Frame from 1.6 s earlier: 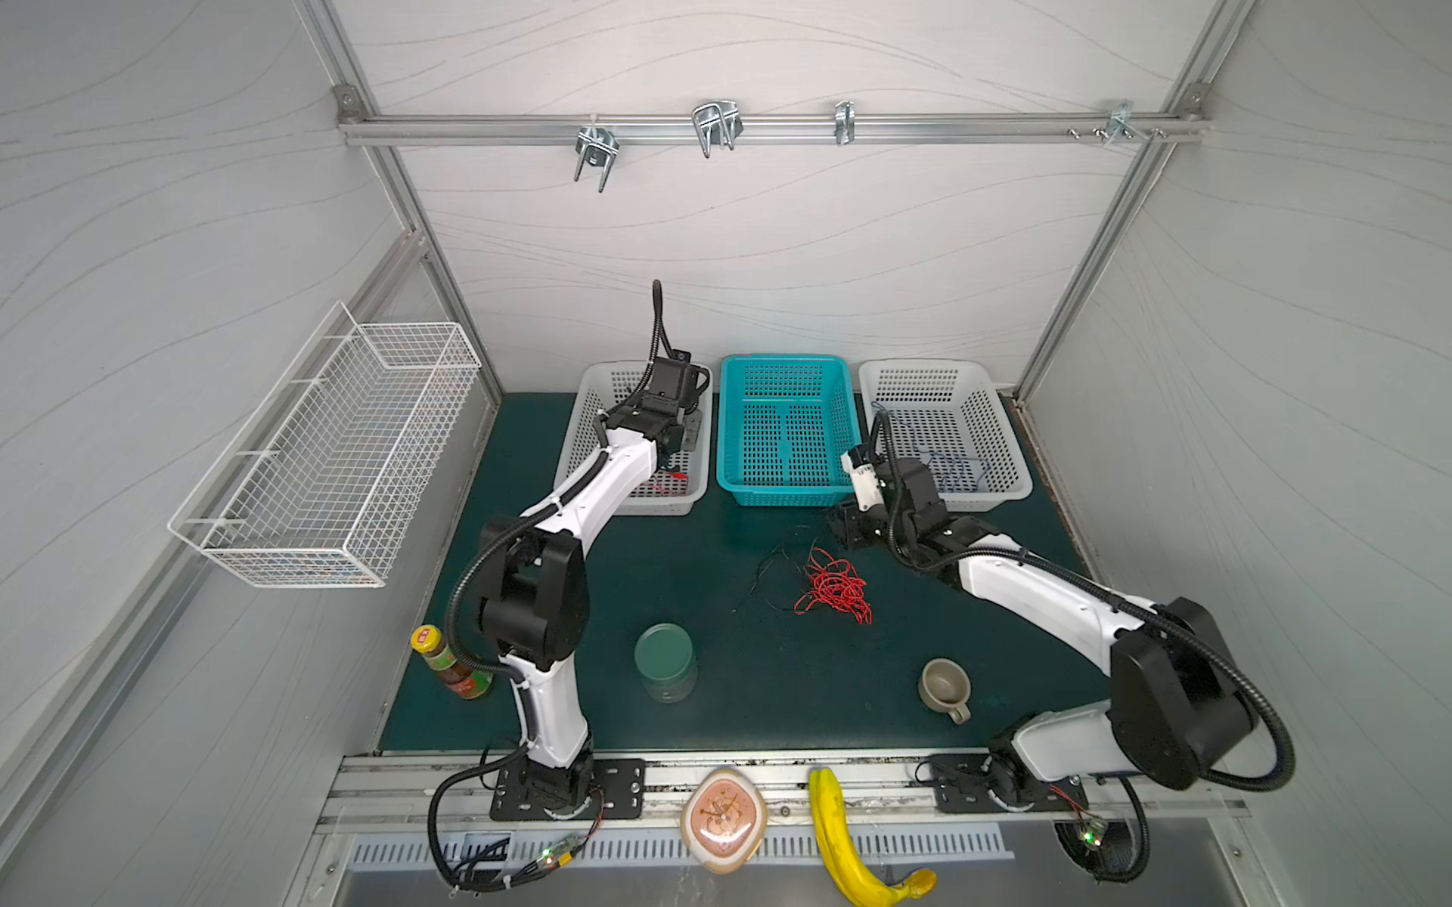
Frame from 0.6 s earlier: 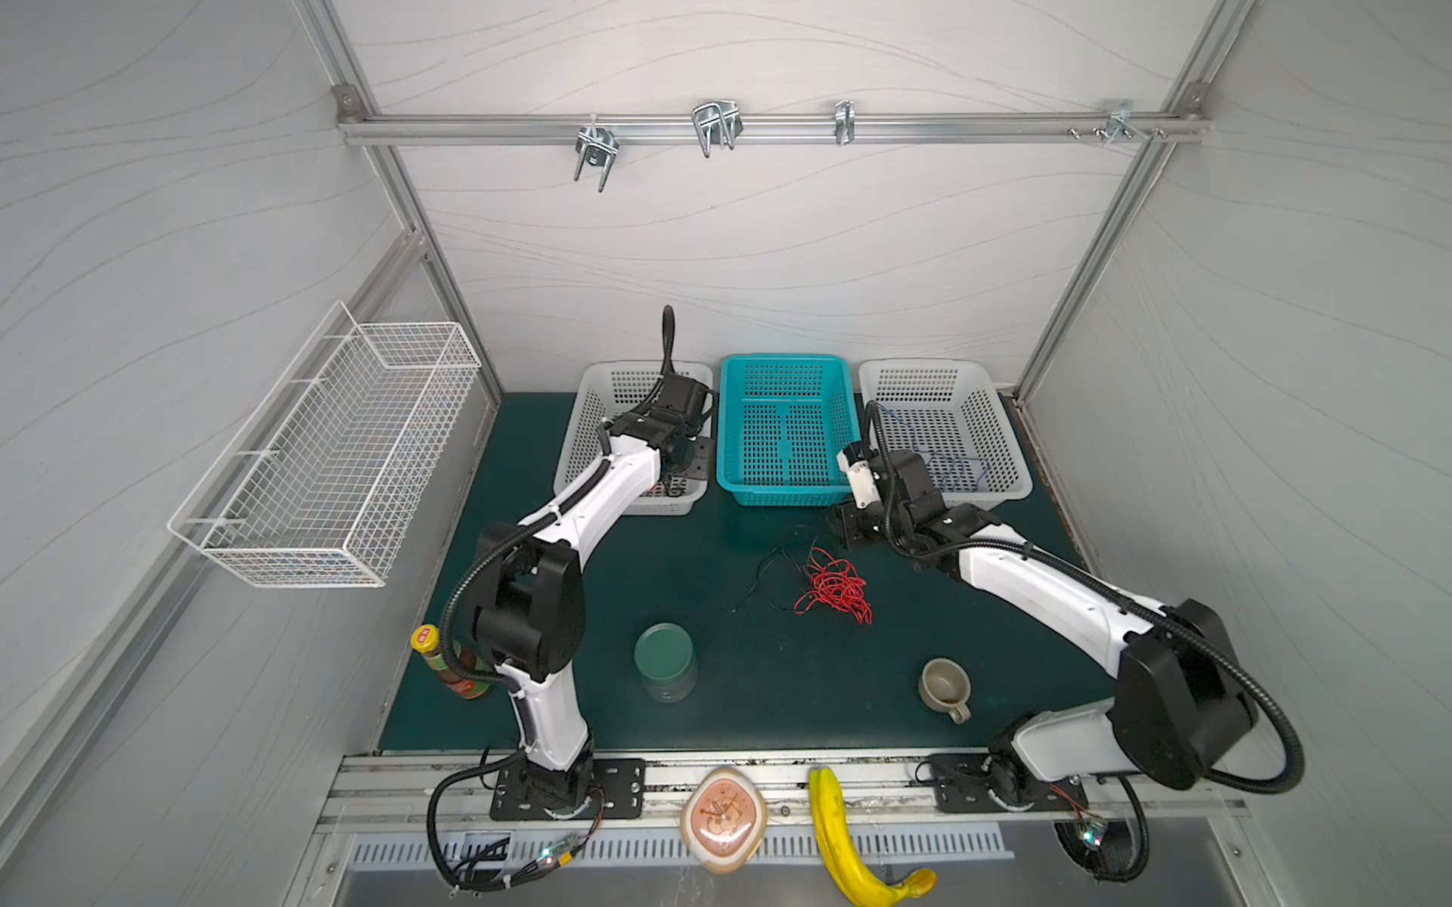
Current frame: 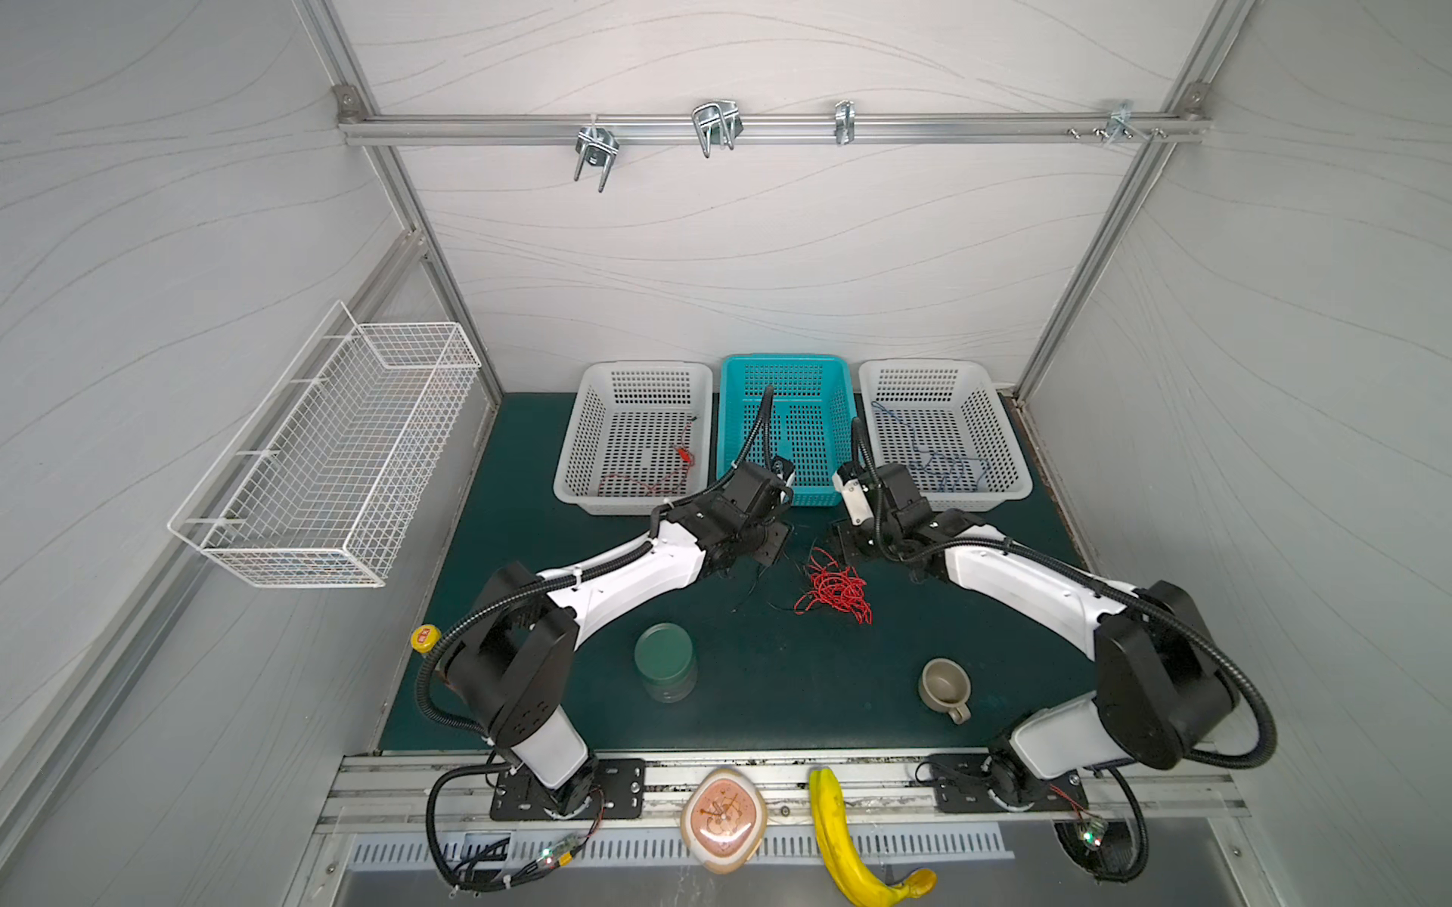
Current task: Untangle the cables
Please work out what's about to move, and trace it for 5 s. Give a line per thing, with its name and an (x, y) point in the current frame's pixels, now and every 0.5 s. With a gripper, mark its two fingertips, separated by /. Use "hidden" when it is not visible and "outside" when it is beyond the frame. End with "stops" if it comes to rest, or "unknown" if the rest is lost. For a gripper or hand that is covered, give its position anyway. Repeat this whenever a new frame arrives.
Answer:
black cable: (803, 556) (803, 553) (803, 539) (803, 507) (804, 479) (816, 457) (834, 437) (854, 423) (862, 401) (854, 381) (847, 361)
right gripper: (830, 551)/(826, 535) (822, 545)/(819, 535) (820, 528)/(818, 522) (829, 492)/(826, 488) (827, 460)/(824, 455) (844, 433)/(842, 428) (870, 408)/(870, 401) (897, 386)/(899, 379) (905, 363)/(907, 356) (897, 347)/(901, 341) (890, 332)/(894, 327)

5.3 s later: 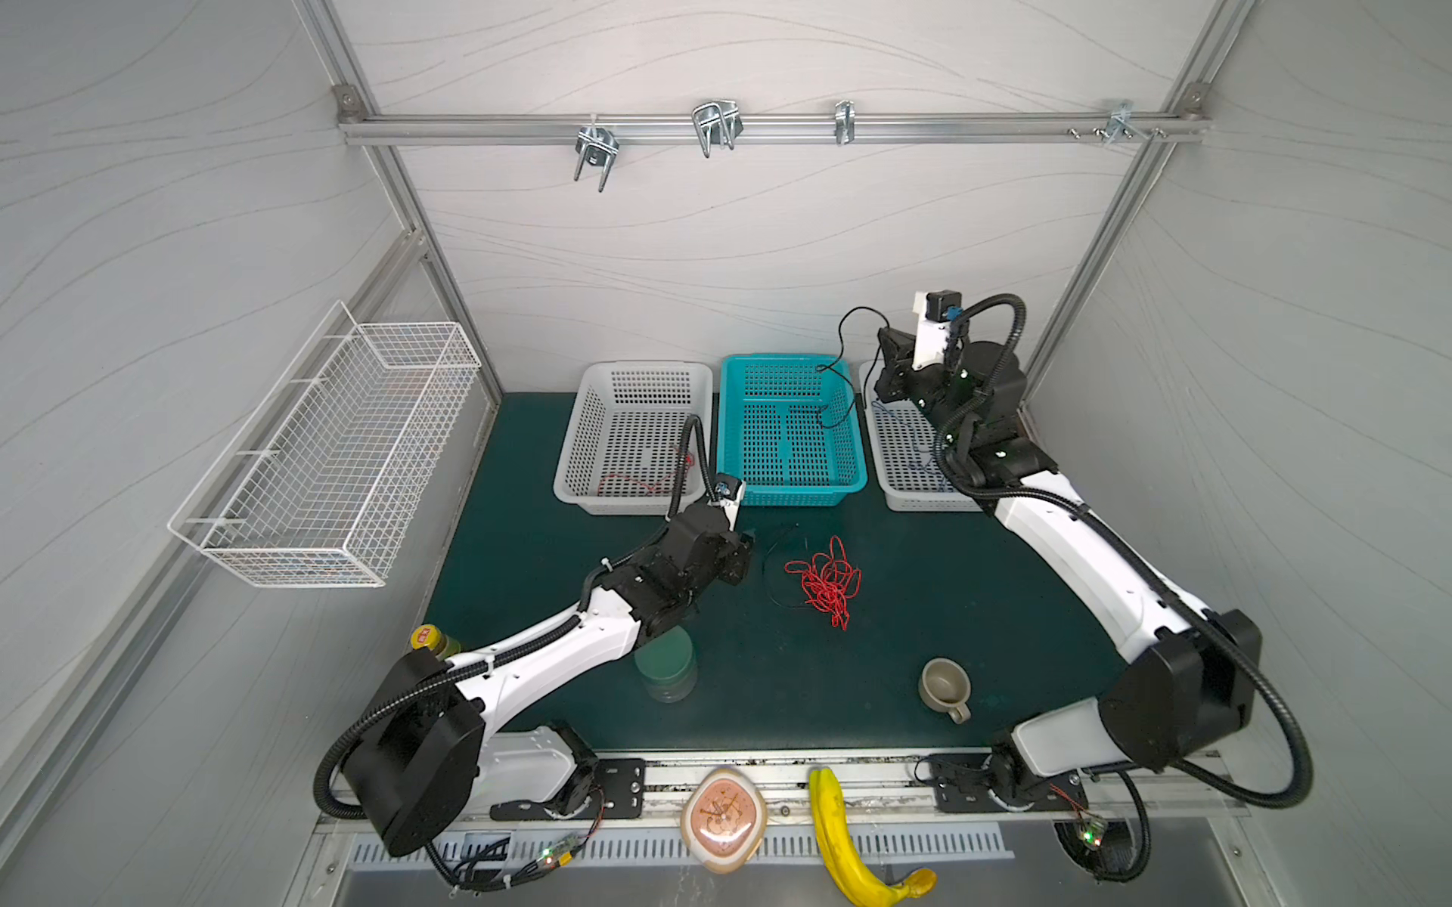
black cable: (849, 365) (805, 430) (792, 440) (792, 442) stops
left gripper: (735, 553)/(751, 562) (735, 556)/(751, 565) (735, 559)/(752, 567) (737, 561)/(755, 569) (737, 564)/(755, 571) (739, 566)/(757, 573) (743, 573)/(762, 578) (748, 583)/(769, 586) (753, 592)/(773, 595) stops
right gripper: (878, 338)/(883, 333) (842, 421)/(842, 414) (822, 453)/(822, 445) (815, 460)/(815, 448) (823, 461)/(821, 444) (833, 504)/(829, 487) (838, 552)/(833, 536) (831, 567)/(826, 552) (826, 569)/(821, 553) (822, 569)/(818, 553) (807, 576)/(802, 562)

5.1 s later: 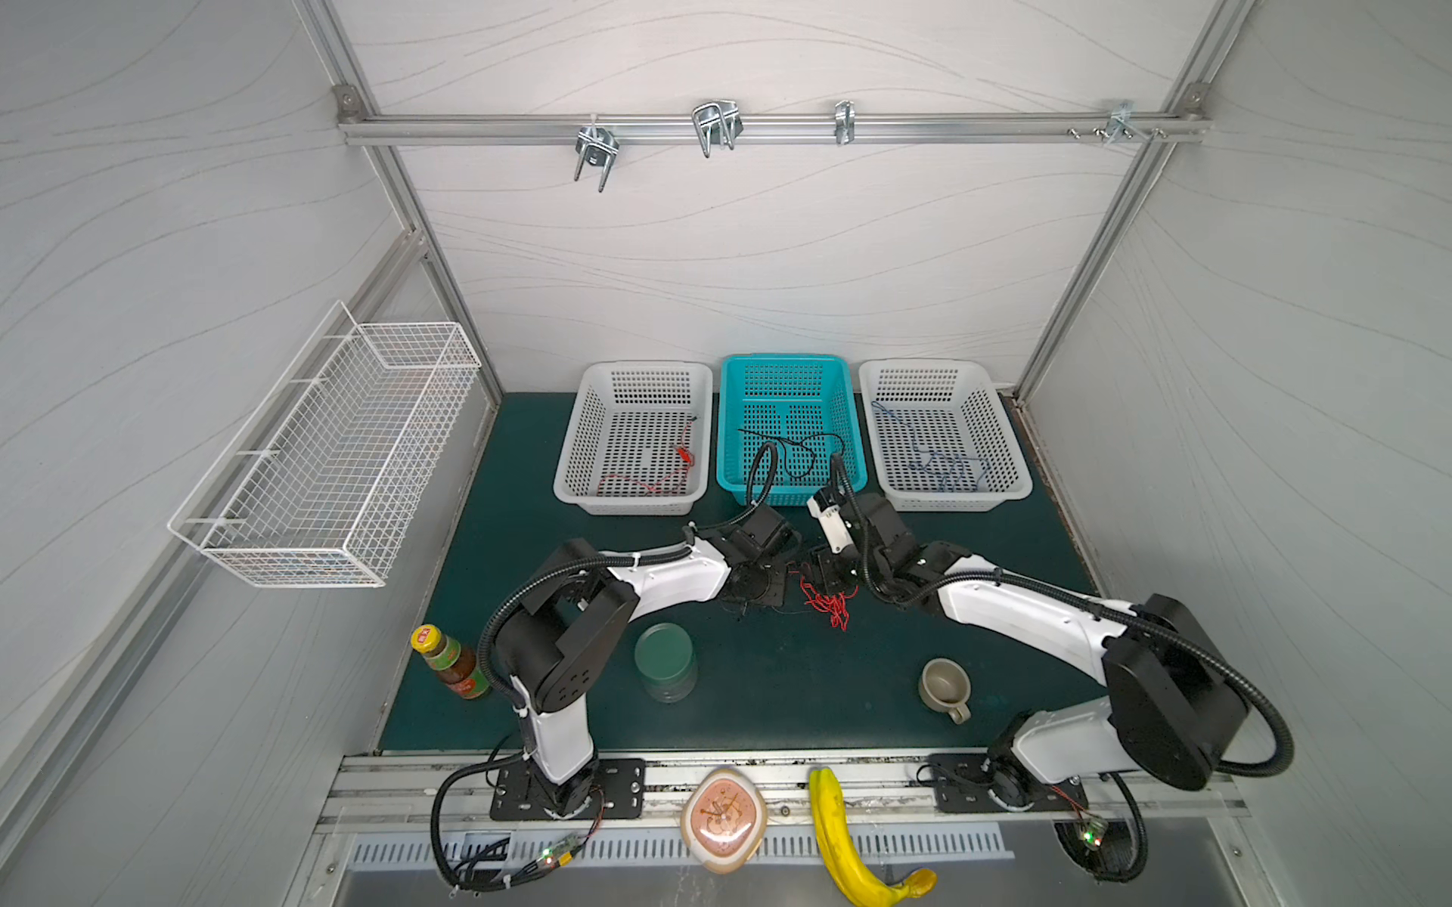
long red cable: (826, 590) (826, 594) (821, 594) (826, 576) (833, 557) (835, 555) (844, 553) (822, 561) (786, 560) stops
black cable: (778, 569) (778, 569) (778, 558) (776, 540) (769, 524) (757, 519) (746, 519) (742, 523) (744, 534) stops
left gripper: (765, 596)/(771, 596) (765, 592)/(771, 592) (760, 574)/(767, 574) (753, 540)/(760, 542) (735, 513)/(741, 515) (710, 506)/(717, 508) (683, 506)/(690, 508) (683, 522)/(690, 524) (699, 536)/(705, 538) stops
right gripper: (803, 578)/(799, 565) (805, 590)/(801, 580) (810, 587)/(808, 580) (828, 578)/(826, 571) (850, 568)/(848, 562) (868, 565)/(866, 559) (889, 560)/(887, 553) (855, 570)/(853, 563) (814, 562)/(811, 553) (776, 560)/(772, 549) (782, 560)/(780, 552)

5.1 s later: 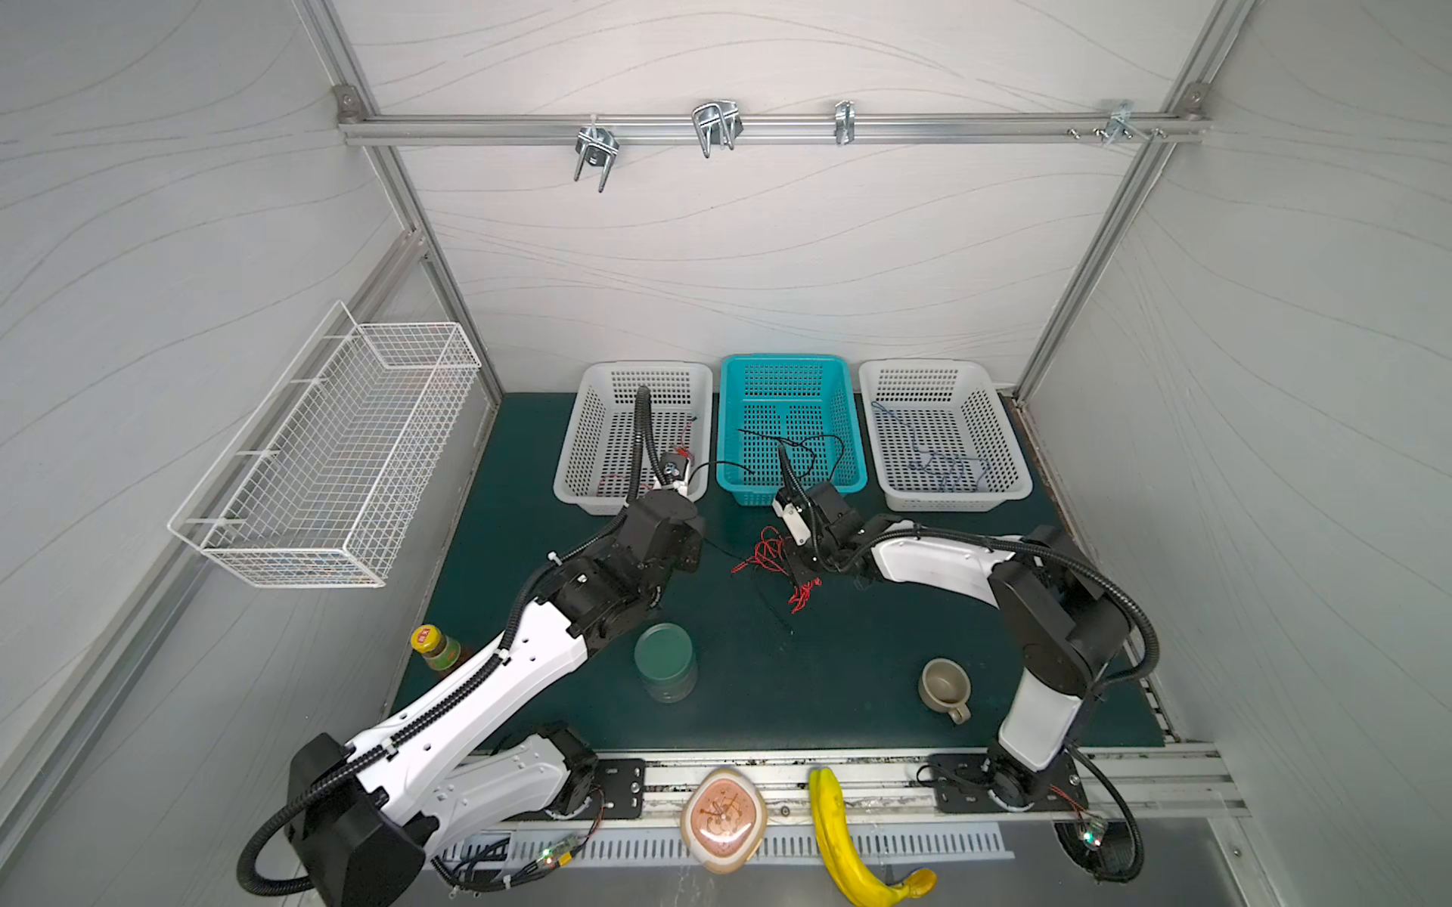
long red cable: (778, 565) (819, 542) (862, 534) (906, 542) (918, 546) (927, 550) (910, 546) (878, 551) stops
black cable: (742, 535) (746, 517) (744, 512) (736, 512) (735, 512) (729, 520) (726, 531) (753, 522) (766, 531) (778, 540) (776, 540)
left gripper: (694, 533)/(701, 535) (687, 519)/(694, 522) (677, 515)/(684, 518) (663, 517)/(670, 519) (657, 519)/(663, 521) (646, 522)/(653, 524) (638, 524)/(644, 526) (660, 531)/(667, 533) (669, 528)/(676, 531) stops
right gripper: (785, 560)/(783, 553) (833, 551)/(830, 544) (897, 541)/(894, 534) (938, 544)/(936, 537) (946, 544)/(944, 537) (947, 546)/(944, 539) (928, 544)/(926, 535) (892, 544)/(887, 531) (821, 543)/(814, 529) (751, 542)/(742, 528) (746, 542)/(737, 528)

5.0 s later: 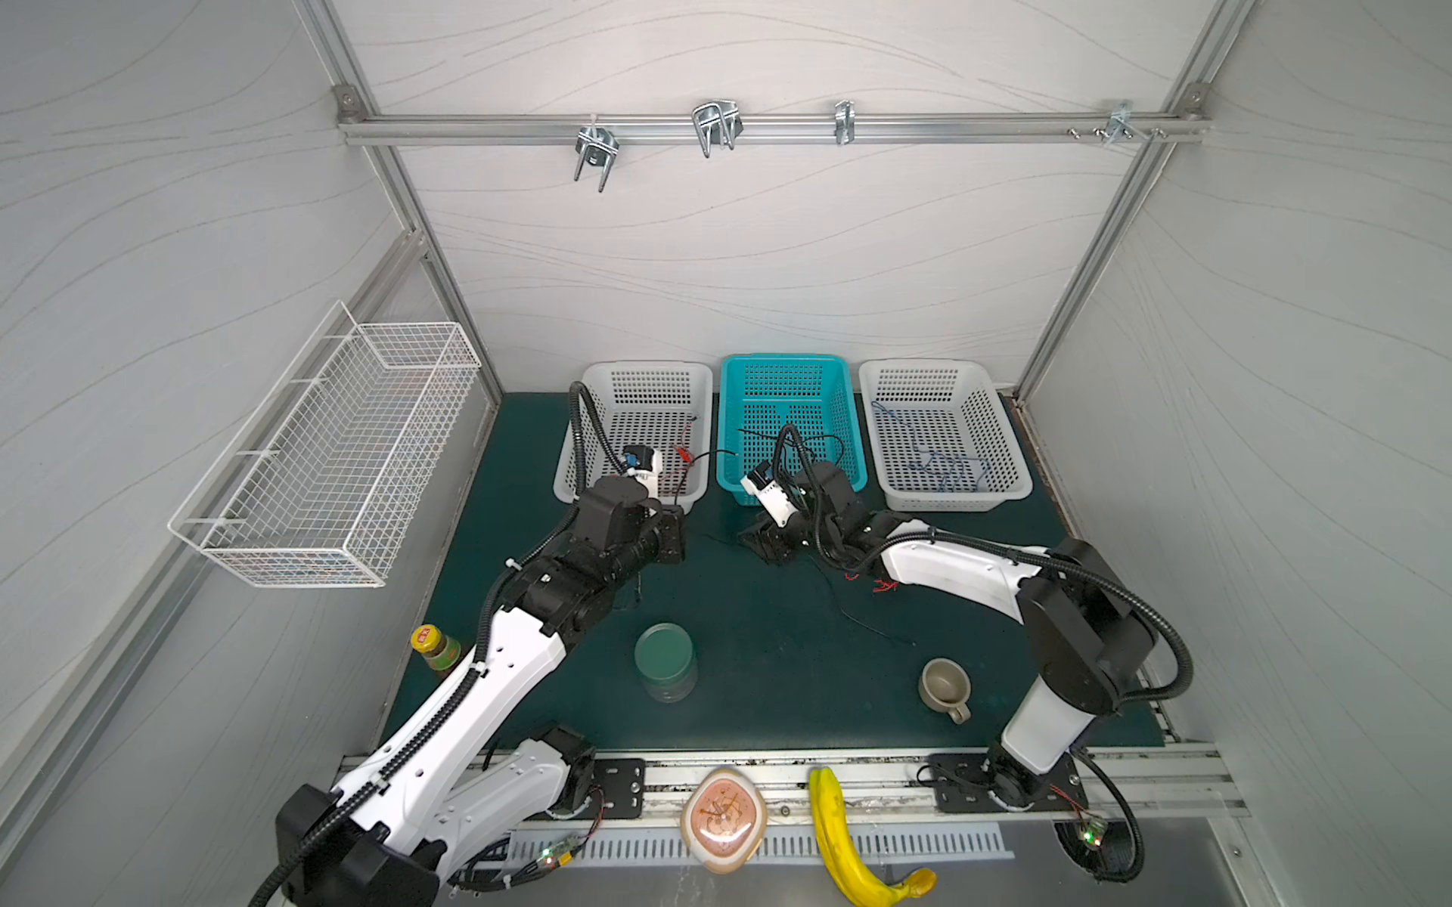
black cable: (776, 540) (776, 540) (774, 540) (751, 520) (751, 486) (769, 443) (787, 400) (792, 394) (791, 407) (790, 421) (792, 424)
left gripper: (676, 526)/(683, 528) (676, 526)/(683, 528) (674, 526)/(681, 528) (662, 524)/(669, 527) (667, 526)/(682, 532) (667, 536)/(683, 542) (664, 547)/(681, 553) (663, 551)/(681, 558) (663, 553)/(682, 560) (664, 555)/(683, 562) (675, 556)/(693, 563)
right gripper: (746, 542)/(737, 528) (746, 549)/(740, 537) (746, 549)/(742, 542) (753, 526)/(750, 519) (765, 474)/(763, 467) (788, 416)/(787, 409) (812, 360)/(813, 353) (812, 371)/(814, 364) (812, 399)/(813, 389) (812, 427)/(813, 414) (830, 434)/(827, 416)

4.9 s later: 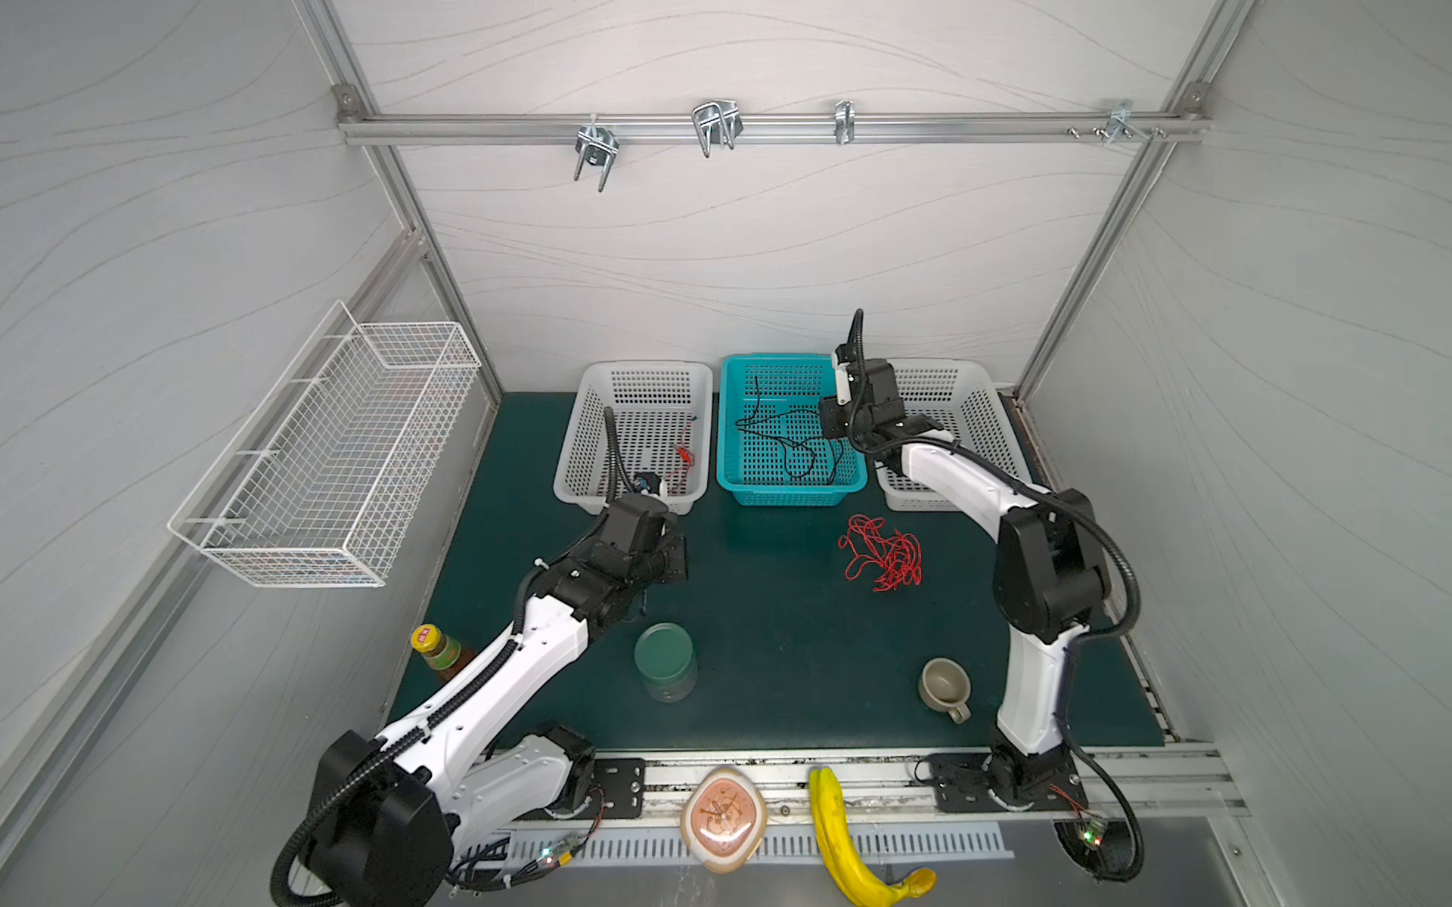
long red cable: (883, 553) (883, 553) (883, 553) (878, 553) (855, 542) (835, 532) (833, 529) (826, 530) (825, 527) (832, 531) (835, 537)
left gripper: (669, 556)/(687, 562) (699, 560)/(717, 567) (746, 558)/(762, 565) (762, 544)/(776, 553) (760, 540)/(774, 549) (761, 538)/(776, 547) (766, 540)/(778, 548) (770, 540)/(780, 545) (770, 541)/(775, 544) (749, 540)/(754, 543) (706, 533)/(710, 535)
right gripper: (824, 424)/(821, 406) (855, 474)/(851, 456) (919, 537)/(914, 522) (910, 553)/(907, 546) (892, 537)/(889, 531) (868, 517)/(866, 510) (856, 506)/(854, 501) (850, 506)/(848, 501) (852, 502)/(850, 498) (876, 523)/(874, 517) (905, 537)/(903, 531)

